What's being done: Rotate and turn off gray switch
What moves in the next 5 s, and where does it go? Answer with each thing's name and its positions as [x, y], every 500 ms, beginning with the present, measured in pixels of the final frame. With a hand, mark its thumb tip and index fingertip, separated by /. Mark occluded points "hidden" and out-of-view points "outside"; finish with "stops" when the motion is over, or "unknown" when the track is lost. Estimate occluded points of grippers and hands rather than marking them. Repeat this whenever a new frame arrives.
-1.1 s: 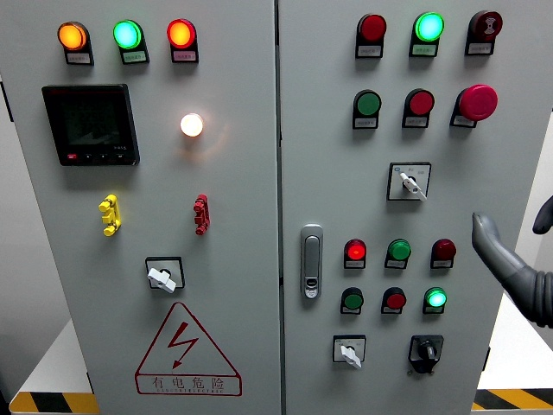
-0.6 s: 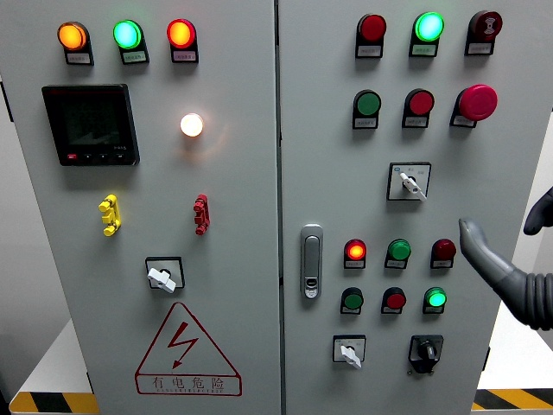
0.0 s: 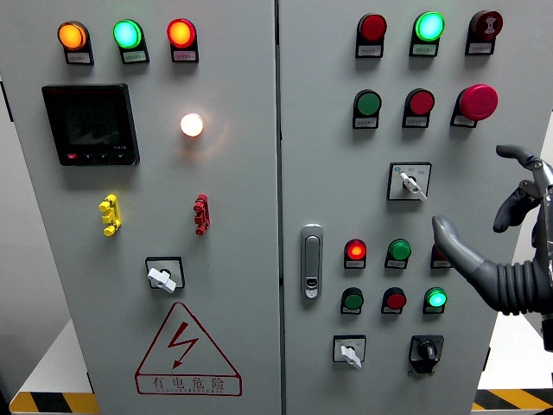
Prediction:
gray five-fingered robot hand: [437, 219]/[499, 150] [421, 218]/[468, 172] [408, 213]/[448, 179] [399, 209]/[435, 184] [393, 203]/[428, 185] [391, 199]/[426, 188] [388, 196]/[423, 188] [385, 196]/[421, 190] [385, 193]/[422, 191] [386, 192]/[422, 192] [396, 186]/[421, 192]

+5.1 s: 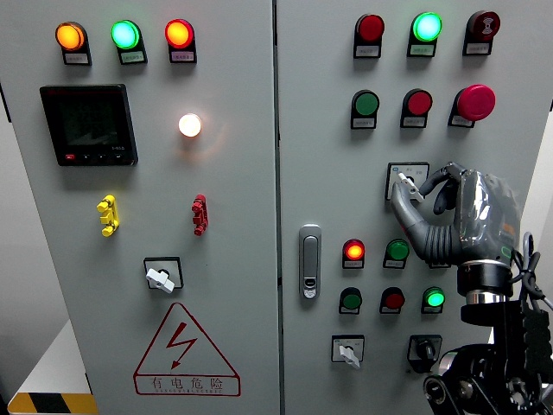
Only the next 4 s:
gray five-fingered robot hand: [398, 184]/[421, 192] [401, 181]/[420, 190] [401, 179]/[420, 188] [404, 178]/[420, 191] [407, 176]/[421, 195] [416, 177]/[426, 193] [435, 189]/[442, 190] [459, 214]/[467, 198] [463, 225]/[499, 164]

